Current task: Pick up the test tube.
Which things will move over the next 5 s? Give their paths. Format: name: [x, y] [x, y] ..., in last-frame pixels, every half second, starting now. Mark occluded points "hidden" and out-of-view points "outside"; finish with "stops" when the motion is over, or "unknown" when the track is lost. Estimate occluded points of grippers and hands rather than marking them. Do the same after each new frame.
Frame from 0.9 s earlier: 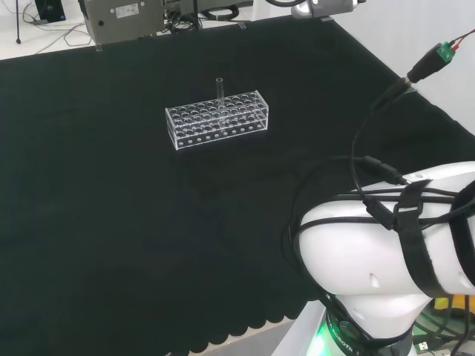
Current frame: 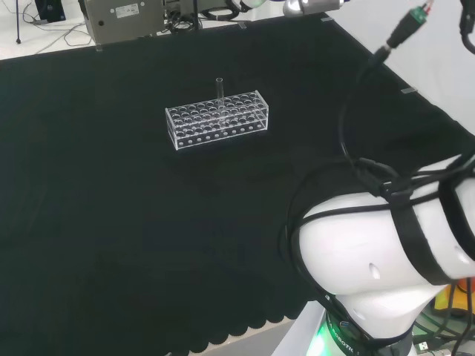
robot's hand: outside outside outside [214, 16] [210, 35] [215, 55] [225, 70] [227, 79] [220, 80] stops

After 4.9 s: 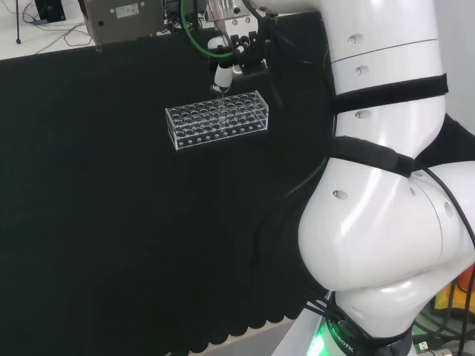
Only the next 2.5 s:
clear glass test tube: [221, 103] [221, 103] [219, 99] [219, 92] [222, 77] [225, 67]
robot's hand: [223, 82] [222, 84] [212, 83] [211, 74] [213, 57] [216, 36]

